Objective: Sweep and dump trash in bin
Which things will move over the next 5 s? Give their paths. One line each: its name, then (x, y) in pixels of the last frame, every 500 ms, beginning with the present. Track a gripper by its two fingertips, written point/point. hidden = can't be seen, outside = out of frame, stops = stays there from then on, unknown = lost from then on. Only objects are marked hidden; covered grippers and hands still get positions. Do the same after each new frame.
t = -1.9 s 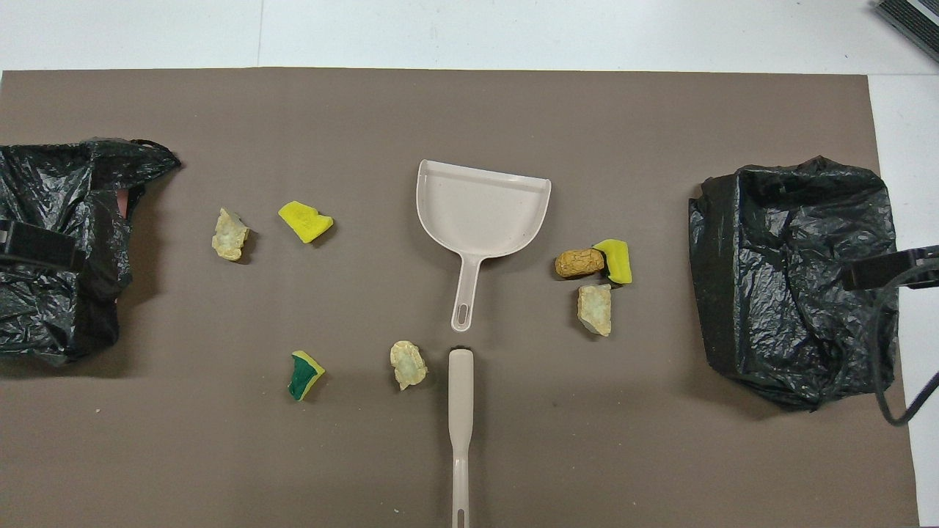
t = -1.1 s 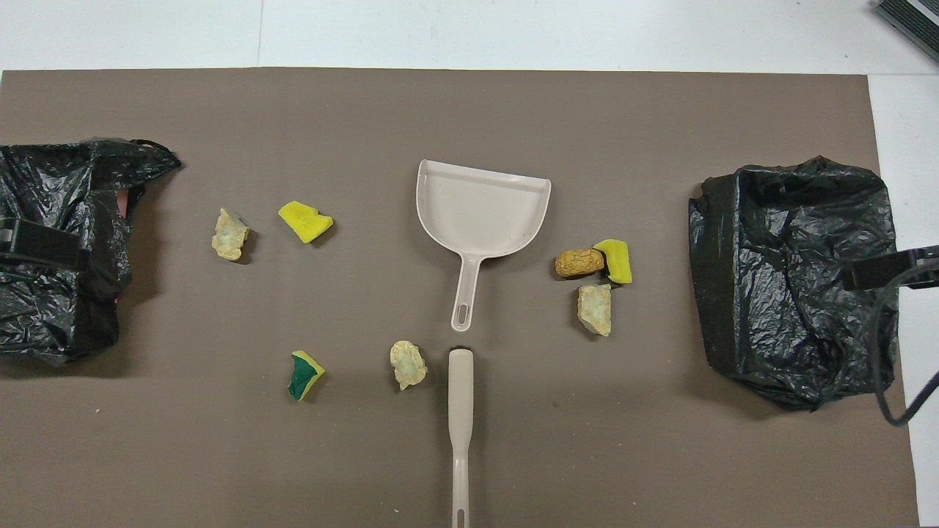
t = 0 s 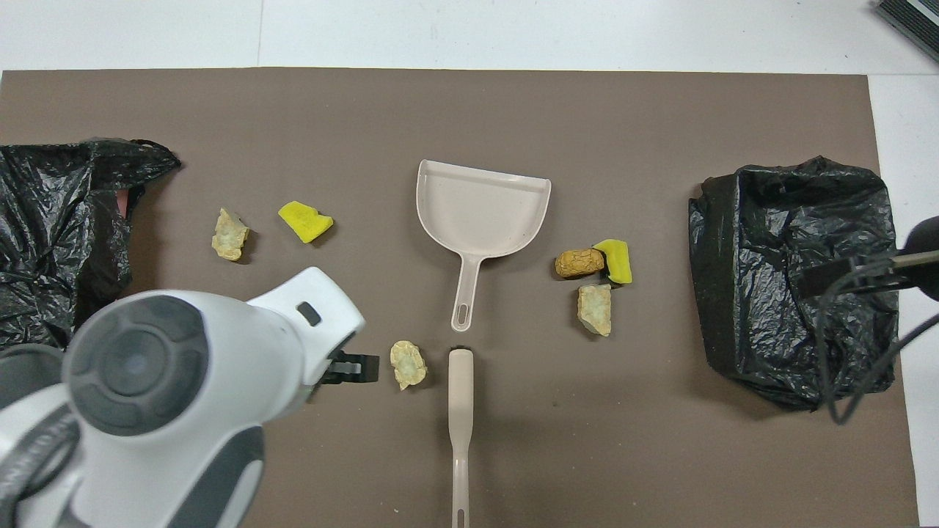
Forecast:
beige dustpan: (481, 226) (481, 226) (481, 226) (481, 226) (481, 226) (480, 227) (477, 232) (482, 249) (496, 321) (500, 371) (474, 371)
beige hand brush: (461, 437) (461, 437) (461, 437) (460, 437) (445, 435) (377, 412) (273, 343) (199, 266) (173, 228) (205, 241) (261, 262)
pale striped bread piece: (229, 235) (229, 235) (229, 235) (229, 235) (229, 235) (229, 235) (229, 235) (229, 235) (230, 235) (241, 237) (295, 264)
yellow sponge piece: (305, 221) (305, 221) (305, 221) (305, 221) (305, 221) (305, 221) (305, 221) (305, 221) (305, 221) (305, 221) (331, 231)
robot's left gripper: (357, 365)/(283, 362) (444, 418)/(380, 418) (478, 468)/(420, 466) (473, 475)/(437, 473) (451, 477)/(436, 476) (373, 457)/(357, 453) (271, 378)/(254, 376) (190, 292)/(173, 290) (166, 261)/(150, 259) (199, 273)/(184, 269) (249, 293)/(236, 287)
robot's right gripper: (879, 279)/(800, 286) (693, 249)/(625, 247) (570, 262)/(511, 253) (495, 273)/(440, 262) (485, 281)/(441, 272) (469, 292)/(451, 289) (481, 288)/(463, 288) (563, 298)/(548, 311) (590, 344)/(585, 364) (591, 402)/(584, 421) (557, 403)/(549, 422)

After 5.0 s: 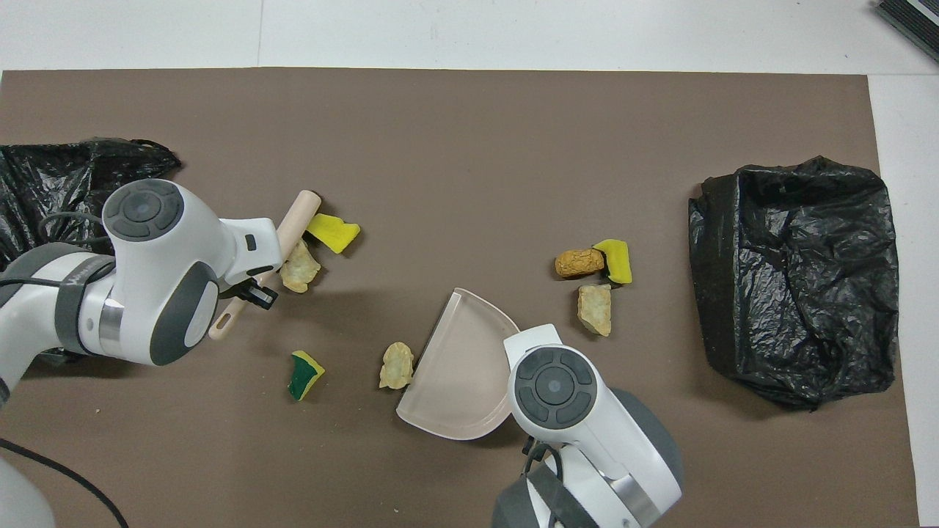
beige dustpan: (472, 371) (467, 364) (467, 364) (467, 364) (467, 364) (468, 361) (468, 361) (468, 361) (465, 363) (459, 364) (453, 361)
beige hand brush: (266, 264) (331, 334) (362, 361) (384, 378) (387, 369) (355, 316) (357, 316) (393, 355) (347, 370) (283, 392) (282, 400)
pale striped bread piece: (299, 265) (360, 341) (392, 353) hidden (409, 381) (384, 361) (392, 361) hidden (381, 352) stops
yellow sponge piece: (333, 232) (406, 270) (424, 277) (423, 287) (423, 290) (423, 292) (425, 295) (460, 340) (473, 365) (464, 365) (458, 362)
pale oval bread piece: (396, 365) (392, 361) (407, 381) (430, 390) (434, 396) (433, 394) (433, 392) (434, 396) stops
robot's left gripper: (253, 296)/(241, 289) (312, 371)/(300, 363) (352, 400)/(340, 392) (375, 417)/(361, 410) (390, 415)/(375, 408) (339, 339)/(325, 331) (339, 342)/(327, 334) (393, 406)/(381, 396) (335, 395)/(320, 388) (276, 430)/(258, 432) (287, 434)/(271, 441)
robot's right gripper: (555, 403)/(547, 421) (545, 398)/(537, 416) (545, 398)/(537, 416) (545, 398)/(537, 416) (545, 398)/(537, 416) (546, 399)/(537, 416) (546, 399)/(536, 416) (546, 399)/(536, 416) (546, 399)/(537, 416) (540, 381)/(536, 400) (532, 376)/(527, 395)

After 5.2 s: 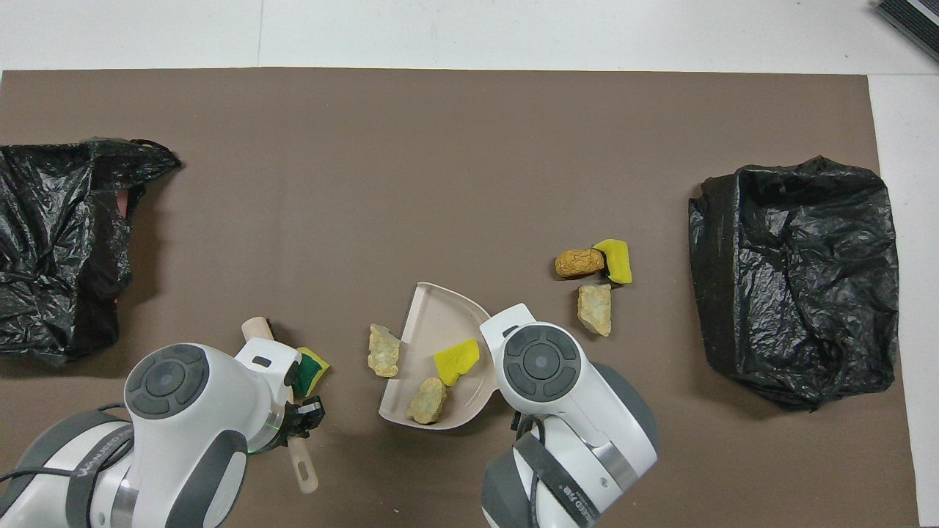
beige dustpan: (450, 359) (451, 358) (452, 356) (455, 355) (496, 338) (639, 305) (800, 280) (883, 267) (876, 280) (856, 289) (870, 285)
beige hand brush: (282, 403) (346, 388) (409, 384) (372, 378) (364, 399) (403, 447) (428, 475) (431, 475) (440, 475) stops
pale striped bread piece: (383, 351) (416, 349) (466, 348) (469, 345) (513, 327) (652, 296) (813, 272) (896, 253) (825, 272) (764, 294) (759, 300)
yellow sponge piece: (456, 361) (462, 366) (471, 374) (475, 372) (517, 356) (660, 329) (823, 305) (912, 284) (886, 292) (863, 297) (855, 300)
green and yellow sponge piece: (310, 371) (371, 354) (441, 349) (442, 347) (484, 329) (618, 298) (775, 275) (855, 262) (793, 289) (759, 305) hidden
pale oval bread piece: (427, 400) (430, 398) (435, 395) (436, 394) (476, 378) (612, 351) (771, 330) (858, 314) (839, 328) (823, 338) (797, 352)
robot's left gripper: (299, 430)/(284, 437) (370, 396)/(355, 399) (418, 419)/(402, 419) (378, 408)/(362, 408) (367, 432)/(350, 432) (412, 487)/(396, 487) (434, 513)/(418, 513) (440, 513)/(415, 515) (444, 470)/(385, 469) (310, 345)/(239, 340) (167, 283)/(77, 276)
robot's right gripper: (532, 377)/(527, 395) (533, 377)/(527, 395) (533, 377)/(527, 395) (533, 377)/(527, 395) (582, 363)/(576, 383) (755, 333)/(750, 354) outside outside outside outside outside

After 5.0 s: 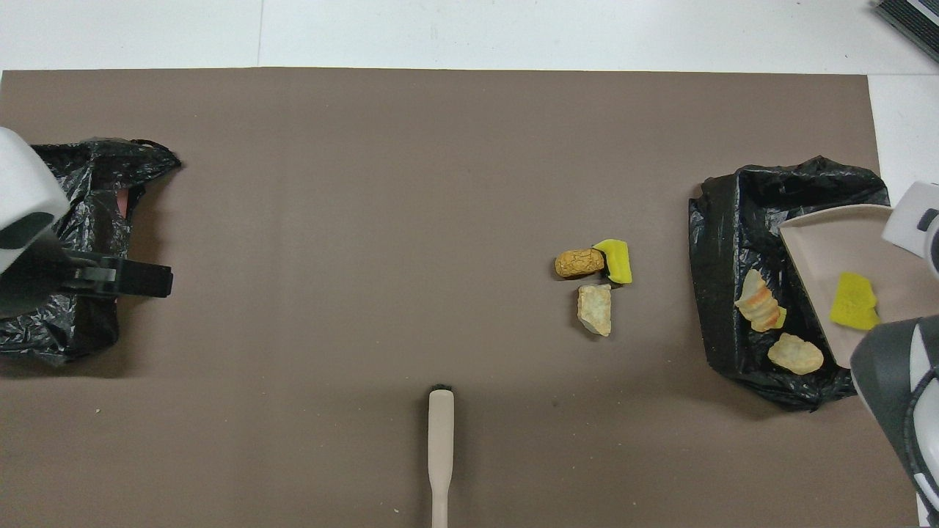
beige dustpan: (871, 285) (857, 283) (846, 282) (881, 292) (905, 308) (811, 295) (669, 262) (548, 244) (488, 231) (432, 221) (430, 224)
yellow sponge piece: (854, 301) (848, 307) (813, 314) (807, 313) (807, 311) hidden hidden (807, 311) stops
robot's left gripper: (158, 281)/(67, 274) (106, 264)/(10, 254) (88, 265)/outside (79, 267)/outside stops
robot's right gripper: outside outside outside outside outside outside/(934, 348) (742, 349)/(720, 362) (561, 329)/(538, 331) (447, 295)/(428, 293) (433, 287)/(413, 285) (451, 293)/(401, 290)

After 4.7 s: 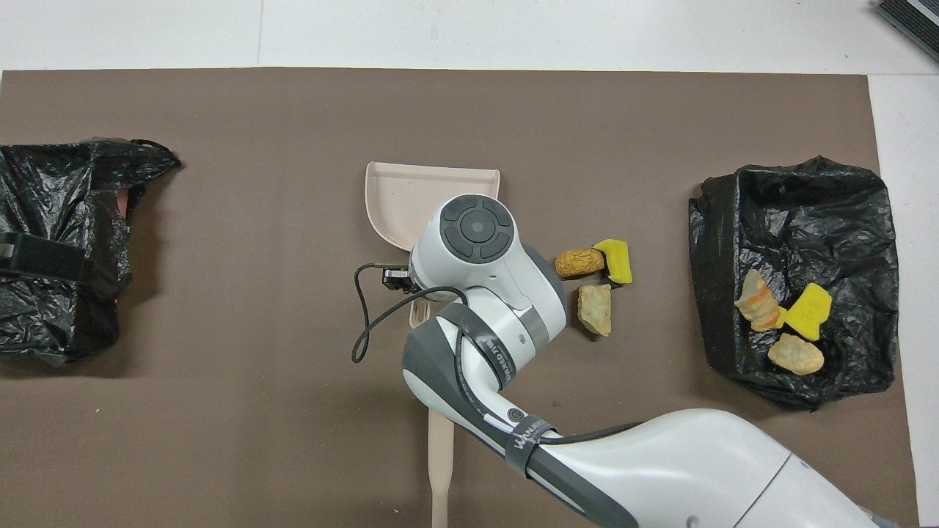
beige hand brush: (440, 475) (440, 475) (440, 475) (440, 475) (440, 475) (440, 475) (444, 479) (487, 475) (561, 430) (640, 341) (664, 299)
robot's left gripper: (77, 269)/outside (75, 269)/outside (75, 269)/outside (76, 272)/outside (74, 273)/outside (77, 264)/outside (177, 227)/(90, 227) (371, 254)/(305, 256) (442, 276)/(387, 273) (446, 282)/(395, 278) (443, 289)/(400, 285)
robot's right gripper: (437, 290)/(407, 287) (470, 308)/(412, 309) (484, 435)/(419, 442) (483, 500)/(420, 508) (467, 520)/outside (467, 523)/outside outside outside (589, 489)/(571, 491) (661, 370)/(644, 375) (696, 319)/(681, 323)

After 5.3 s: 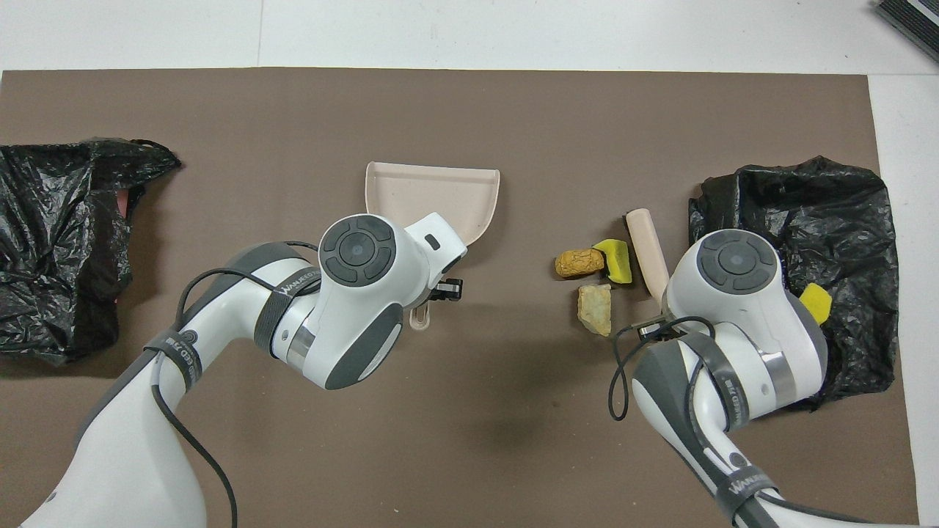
beige dustpan: (430, 224) (420, 209) (406, 223) (423, 270) (437, 296) (434, 312) (416, 310) (379, 303) (372, 312) (376, 314) (386, 315)
beige hand brush: (662, 295) (616, 312) (619, 312) (628, 330) (559, 342) (511, 352) (538, 367) (554, 407) (525, 409) (468, 398) (409, 381)
golden brown nugget: (578, 263) (552, 265) (546, 264) (545, 264) (490, 275) (429, 286) (412, 283) (379, 275) (371, 286) (374, 289) (381, 292)
yellow sponge piece with dark backing: (615, 260) (585, 268) (581, 265) (579, 264) (522, 278) (462, 292) (447, 288) (413, 280) (405, 290) (406, 287) (412, 282)
pale angular bread chunk: (594, 308) (579, 315) (578, 314) (580, 316) (529, 327) (479, 341) (485, 349) (478, 347) (476, 346) (441, 345) (392, 343)
robot's left gripper: (439, 291)/(402, 287) (408, 275)/(390, 272) (342, 279)/(329, 263) (340, 296)/(335, 277) (364, 318)/(361, 300) (355, 335)/(352, 316) (335, 325)/(335, 306) (286, 308)/(286, 289) (279, 323)/(279, 305) (299, 330)/(298, 311) (300, 333)/(299, 314)
robot's right gripper: (680, 329)/(665, 333) (623, 352)/(609, 353) (626, 352)/(611, 352) (638, 368)/(622, 369) (572, 384)/(558, 385) (505, 393)/(490, 394) (562, 415)/(544, 416) (570, 469)/(552, 470) (541, 461)/(525, 462) (460, 455)/(445, 454) (399, 428)/(383, 424)

